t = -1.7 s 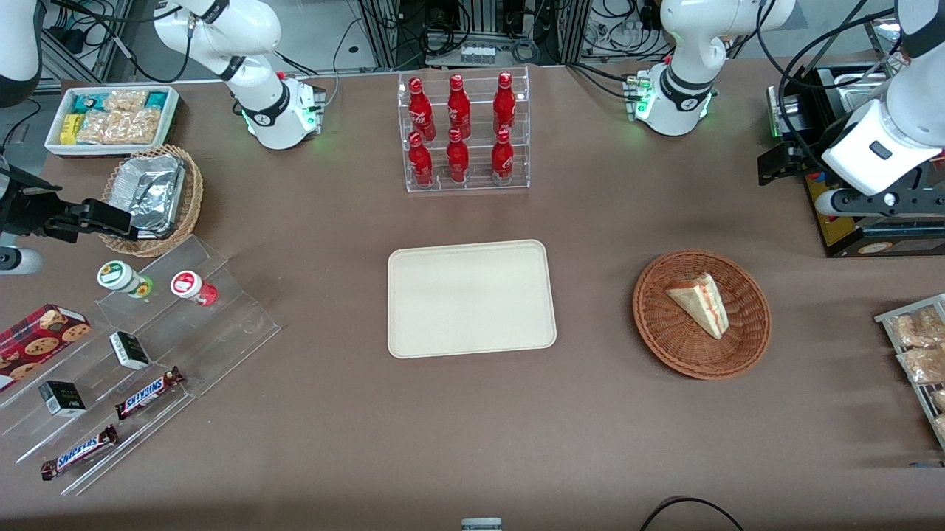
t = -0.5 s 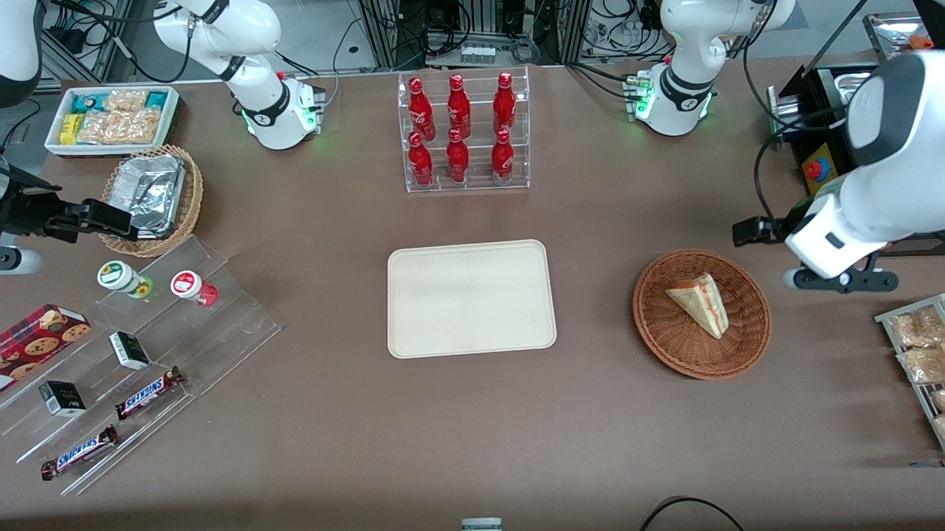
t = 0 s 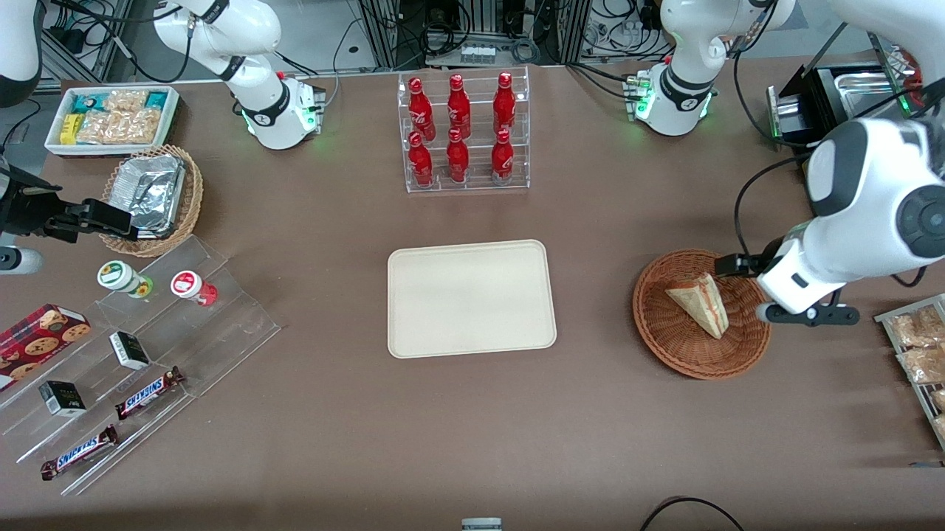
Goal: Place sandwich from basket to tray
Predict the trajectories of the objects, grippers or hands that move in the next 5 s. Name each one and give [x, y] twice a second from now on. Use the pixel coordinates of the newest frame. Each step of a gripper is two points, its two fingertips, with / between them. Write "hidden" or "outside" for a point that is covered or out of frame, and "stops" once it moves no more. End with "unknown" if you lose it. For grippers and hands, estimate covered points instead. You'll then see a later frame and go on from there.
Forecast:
triangular sandwich: [701, 302] [701, 302] [701, 302] [701, 302] [701, 302] [701, 302] [701, 302] [703, 300] [705, 298] [690, 294] [627, 292]
gripper: [721, 273]/[772, 274] [704, 295]/[750, 296] [702, 303]/[744, 292] [703, 304]/[739, 282] [711, 298]/[742, 273] [705, 300]/[732, 274] [692, 305]/[718, 278] [688, 303]/[709, 282] [698, 287]/[707, 279] [691, 282]/[697, 278] [619, 271]/[626, 269]

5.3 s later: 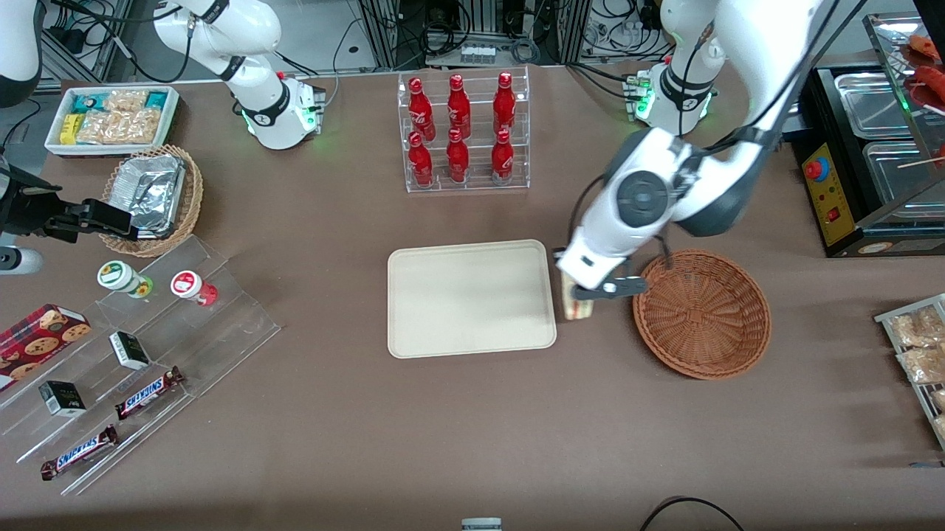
triangular sandwich: [576, 291] [504, 285] [479, 294] [471, 300] stops
gripper: [573, 264]/[580, 263] [500, 256]/[507, 256] [468, 270]/[475, 269] [467, 284]/[473, 283] [467, 285]/[473, 284] [454, 287]/[483, 281] [458, 280]/[500, 275] [525, 299]/[571, 302] [602, 305]/[653, 309] [646, 297]/[700, 300] [688, 270]/[743, 274]

